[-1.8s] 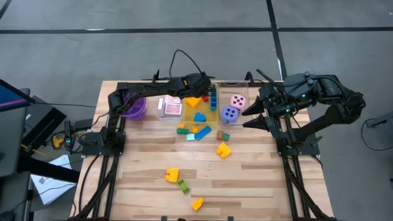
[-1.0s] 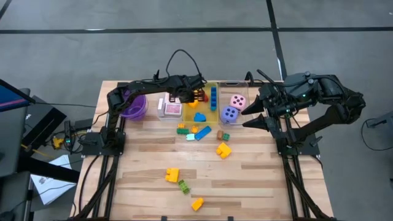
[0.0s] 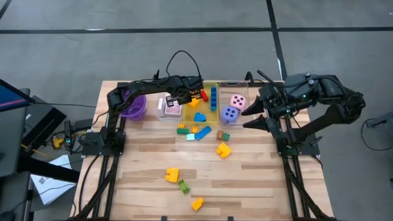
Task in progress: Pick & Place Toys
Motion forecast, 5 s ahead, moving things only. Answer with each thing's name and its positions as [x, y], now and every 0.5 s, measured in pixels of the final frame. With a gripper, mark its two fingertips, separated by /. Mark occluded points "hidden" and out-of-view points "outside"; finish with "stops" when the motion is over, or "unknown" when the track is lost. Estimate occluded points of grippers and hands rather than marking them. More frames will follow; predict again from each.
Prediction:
robot's left gripper: [186, 101]/[186, 101] [186, 102]/[186, 102] [186, 103]/[186, 103] [189, 93]/[189, 93] [187, 91]/[187, 91] [185, 91]/[185, 91] [191, 89]/[191, 89] [195, 86]/[195, 86] [177, 88]/[177, 88] [171, 97]/[171, 97] [174, 100]/[174, 100]
robot's right gripper: [243, 126]/[242, 115] [244, 129]/[242, 118] [244, 129]/[242, 118] [244, 129]/[242, 118] [243, 125]/[242, 114] [242, 122]/[242, 112] [242, 122]/[242, 111] [242, 107]/[247, 100] [244, 95]/[244, 95] [253, 100]/[253, 100] [255, 102]/[255, 102]

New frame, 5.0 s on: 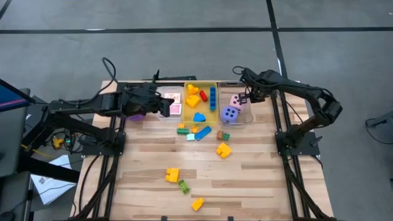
robot's left gripper: [174, 100]/[174, 100] [175, 98]/[175, 98] [175, 99]/[175, 99] [175, 100]/[175, 100] [175, 104]/[175, 104] [178, 111]/[178, 111] [178, 142]/[176, 152] [180, 172]/[173, 191] [177, 171]/[171, 189] [177, 167]/[174, 184] [175, 166]/[172, 182]
robot's right gripper: [255, 102]/[255, 102] [250, 104]/[250, 104] [248, 104]/[248, 104] [250, 98]/[250, 98] [249, 96]/[249, 96] [250, 99]/[254, 99] [248, 102]/[254, 101] [246, 105]/[251, 103] [246, 107]/[251, 105] stops

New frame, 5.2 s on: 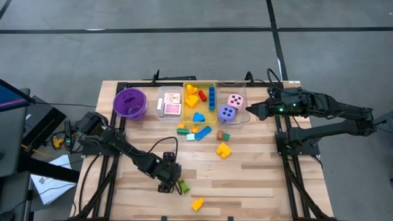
large yellow block: hidden hidden [176, 169] [188, 134] [194, 108] [200, 92] [201, 89] [196, 94] [193, 95] stops
robot's left gripper: [176, 166]/[174, 183] [175, 169]/[173, 181] [178, 160]/[178, 172] [188, 127]/[190, 140] [190, 99]/[195, 111] [207, 77]/[209, 90] [201, 89]/[201, 100] [197, 97]/[197, 107] [195, 91]/[196, 101] [195, 92]/[196, 102] [193, 94]/[194, 104]
robot's right gripper: [246, 108]/[251, 106] [246, 109]/[251, 106] [246, 109]/[251, 106] [246, 109]/[251, 106] [246, 110]/[251, 107] [243, 101]/[248, 98] [244, 94]/[248, 92] [243, 97]/[246, 94] stops

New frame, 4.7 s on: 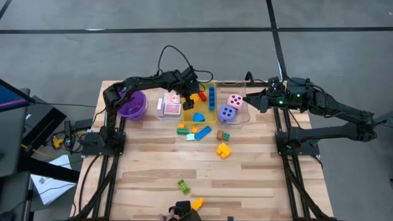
robot's left gripper: [192, 94]/[194, 104] [192, 93]/[194, 104] [193, 90]/[195, 102] [194, 85]/[195, 98] [198, 81]/[199, 96] [195, 97]/[195, 112] [188, 117]/[186, 132] [182, 130]/[182, 144] [180, 131]/[180, 143] [182, 126]/[183, 137] [182, 128]/[183, 138]

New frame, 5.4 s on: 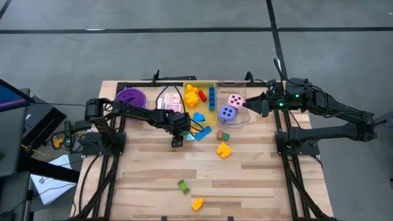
dark green brick: [184, 131] [184, 132] [183, 136] [184, 132] [193, 120] hidden [191, 115] stops
robot's left gripper: [182, 130]/[183, 137] [182, 132]/[183, 135] [180, 138]/[181, 141] [183, 133]/[184, 136] [192, 124]/[193, 126] [190, 109]/[193, 109] [189, 113]/[192, 112] [185, 112]/[188, 111] stops

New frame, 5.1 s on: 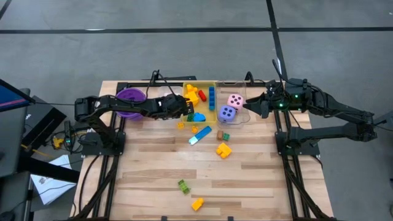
robot's left gripper: [184, 111]/[188, 110] [184, 111]/[189, 110] [198, 109]/[202, 111] [177, 140]/[180, 148] [174, 133]/[184, 142] [175, 131]/[186, 136] [176, 129]/[187, 132] [176, 126]/[187, 128] [175, 123]/[186, 124] [176, 125]/[185, 126] [180, 128]/[184, 129]
robot's right gripper: [243, 105]/[245, 101] [243, 105]/[245, 101] [243, 106]/[245, 102] [243, 108]/[246, 104] [243, 109]/[246, 105] [244, 110]/[247, 106] [245, 112]/[249, 108] stops

